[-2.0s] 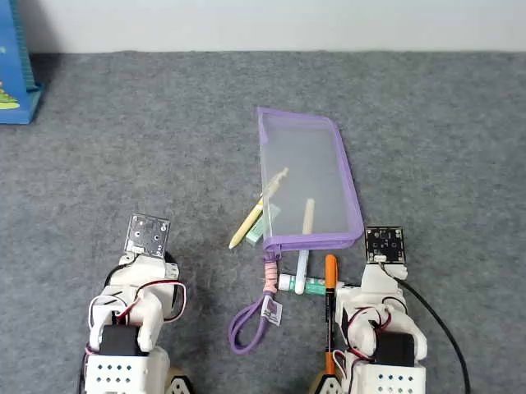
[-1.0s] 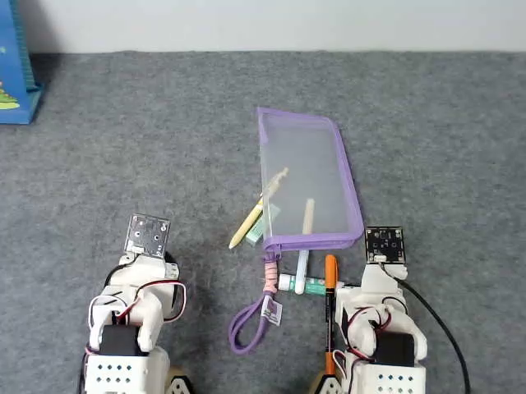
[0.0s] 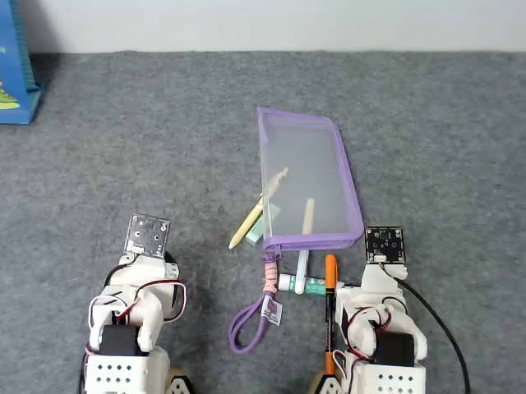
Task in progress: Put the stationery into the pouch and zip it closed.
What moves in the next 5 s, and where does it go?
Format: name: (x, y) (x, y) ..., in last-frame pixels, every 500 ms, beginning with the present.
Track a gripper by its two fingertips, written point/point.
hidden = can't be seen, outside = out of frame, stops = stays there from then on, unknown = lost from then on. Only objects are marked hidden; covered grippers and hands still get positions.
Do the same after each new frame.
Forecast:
purple mesh zipper pouch: (307, 181) (307, 181) (307, 181) (307, 181) (307, 181) (307, 181) (307, 181) (307, 181) (302, 182) (298, 187) (296, 190)
left gripper: (159, 253)/(165, 253) (159, 253)/(165, 253) (159, 253)/(165, 253) (159, 253)/(165, 253) (159, 253)/(165, 253) (159, 253)/(165, 253) (159, 253)/(165, 253) (159, 253)/(165, 253) (159, 253)/(165, 253) (159, 253)/(165, 253) (140, 244)/(146, 244)
right gripper: (362, 286)/(368, 285) (362, 286)/(368, 285) (362, 283)/(368, 282) (361, 245)/(367, 244) (316, 253)/(339, 246) (281, 266)/(309, 256) (263, 277)/(288, 265) (268, 277)/(279, 271) (264, 258)/(273, 253) (259, 252)/(270, 248) (257, 254)/(270, 249)

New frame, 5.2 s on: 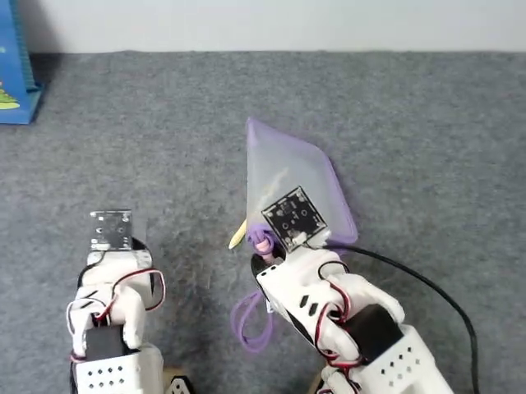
left gripper: (127, 239)/(133, 239) (148, 230)/(189, 228) (181, 231)/(233, 242) (197, 233)/(250, 250) (202, 228)/(255, 245) (212, 227)/(263, 247) (215, 229)/(265, 249) (212, 228)/(262, 247) (214, 226)/(263, 246) (215, 224)/(265, 245) (210, 221)/(244, 235)
right gripper: (257, 255)/(270, 250) (254, 247)/(270, 240) (254, 245)/(270, 239) (256, 252)/(270, 244) (271, 254)/(282, 246) (273, 254)/(284, 246) (267, 255)/(279, 246) (266, 252)/(279, 244) (267, 254)/(280, 245) (267, 255)/(280, 247) (272, 253)/(284, 245)

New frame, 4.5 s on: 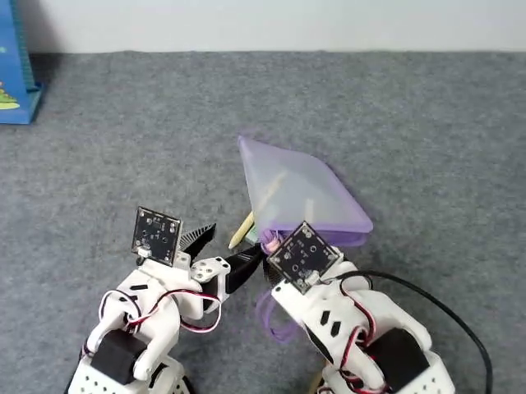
purple mesh zipper pouch: (298, 194) (290, 194) (282, 195) (275, 195) (272, 193) (269, 191) (266, 190) (263, 194) (222, 207) (201, 212) (198, 213)
orange and black marker: hidden hidden hidden (330, 315) (330, 315) (330, 315) (330, 315) (330, 315) (317, 317) stops
left gripper: (215, 224)/(265, 245) (210, 221)/(244, 235) (205, 219)/(224, 225) (201, 216)/(209, 218) (197, 214)/(214, 219) (194, 211)/(219, 220) (192, 212)/(220, 223) (198, 226)/(209, 231) (160, 229)/(167, 230) (141, 227)/(148, 228) (138, 227)/(145, 228)
right gripper: (267, 255)/(280, 247) (272, 253)/(284, 245) (276, 251)/(288, 242) (282, 248)/(292, 240) (289, 246)/(299, 239) (296, 245)/(306, 237) (302, 243)/(312, 236) (304, 240)/(314, 234) (308, 240)/(335, 232) (313, 242)/(343, 231) (302, 245)/(331, 234)

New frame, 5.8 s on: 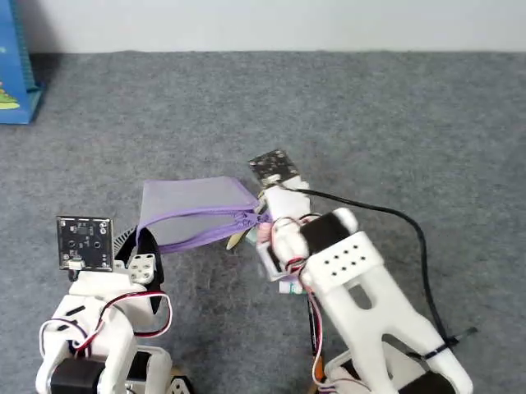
orange and black marker: (314, 317) (314, 317) (314, 317) (311, 318) (316, 307) (321, 287) (330, 273) (299, 260) (253, 245) (228, 223) (213, 206)
right gripper: (278, 252)/(306, 240) (279, 254)/(307, 241) (289, 269)/(315, 258) (297, 276)/(313, 270) (305, 267)/(314, 264) (309, 246)/(319, 242) (310, 222)/(319, 218) (282, 218)/(291, 212) (238, 210)/(246, 203) (203, 184)/(211, 177) (174, 162)/(182, 157)

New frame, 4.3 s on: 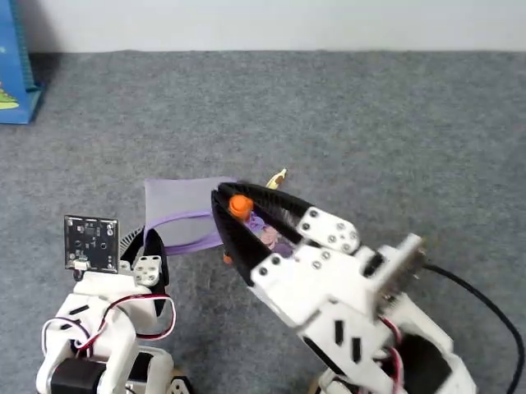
purple mesh zipper pouch: (201, 214) (201, 215) (202, 216) (203, 219) (202, 216) (202, 217) (202, 216) (201, 215) (200, 215) (187, 214) (183, 213)
orange and black marker: (234, 230) (219, 213) (210, 199) (222, 200) (228, 201) (222, 194) (251, 204) (333, 269) (380, 298) (387, 300) (387, 301)
left gripper: (145, 227)/(152, 229) (145, 227)/(152, 229) (146, 227)/(153, 229) (148, 227)/(154, 230) (146, 227)/(153, 229) (146, 227)/(154, 230) (146, 227)/(153, 230) (145, 227)/(153, 229) (143, 227)/(150, 229) (125, 227)/(132, 228) (120, 226)/(128, 227)
right gripper: (215, 193)/(222, 185) (186, 171)/(194, 165) (170, 155)/(178, 151) (198, 162)/(208, 157) (193, 151)/(202, 147) (178, 143)/(187, 138) (208, 147)/(215, 143) (294, 161)/(301, 158) (327, 201)/(335, 199) (308, 217)/(331, 208) (304, 212)/(326, 204)

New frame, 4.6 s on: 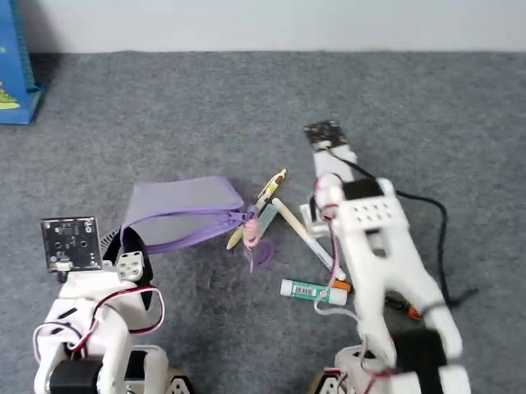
purple mesh zipper pouch: (184, 213) (183, 213) (182, 212) (182, 212) (188, 195) (187, 189) (186, 189) (187, 188) (188, 188) (189, 190) (186, 196)
cream and light blue pen: (308, 239) (316, 236) (324, 233) (332, 231) (290, 192) (254, 165) (221, 152) (191, 178) (169, 199) (178, 199) (175, 203)
left gripper: (121, 227)/(128, 227) (120, 226)/(128, 227) (120, 225)/(127, 226) (119, 224)/(127, 225) (128, 198)/(135, 199) (129, 190)/(136, 190) (128, 190)/(136, 191) (129, 191)/(136, 192) (129, 192)/(136, 193) (130, 193)/(137, 194) (125, 206)/(132, 206)
right gripper: (302, 218)/(329, 209) (304, 211)/(325, 202) (306, 203)/(321, 196) (307, 195)/(317, 190) (272, 154)/(290, 148) (243, 129)/(267, 124) (223, 118)/(250, 111) (223, 136)/(257, 120) (241, 149)/(279, 131) (280, 182)/(313, 176) (267, 192)/(296, 189)

